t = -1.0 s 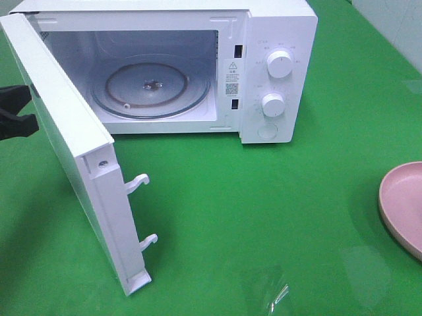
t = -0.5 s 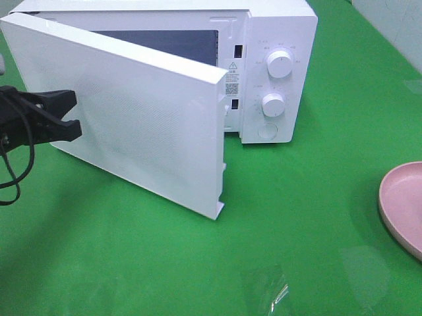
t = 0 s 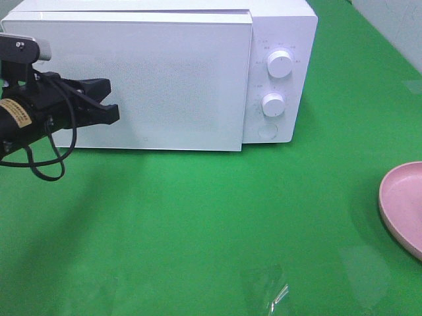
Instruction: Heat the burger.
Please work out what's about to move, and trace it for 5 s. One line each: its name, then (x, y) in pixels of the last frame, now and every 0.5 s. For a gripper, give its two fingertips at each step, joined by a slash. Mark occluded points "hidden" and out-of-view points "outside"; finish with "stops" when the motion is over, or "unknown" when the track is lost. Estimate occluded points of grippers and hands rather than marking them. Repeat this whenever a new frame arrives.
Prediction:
black robot gripper: (119, 113)/(109, 86) (165, 108)/(155, 82) (212, 103)/(202, 77) (232, 95)/(216, 74) (189, 165)/(192, 138) (121, 198)/(134, 175) outside outside outside outside outside

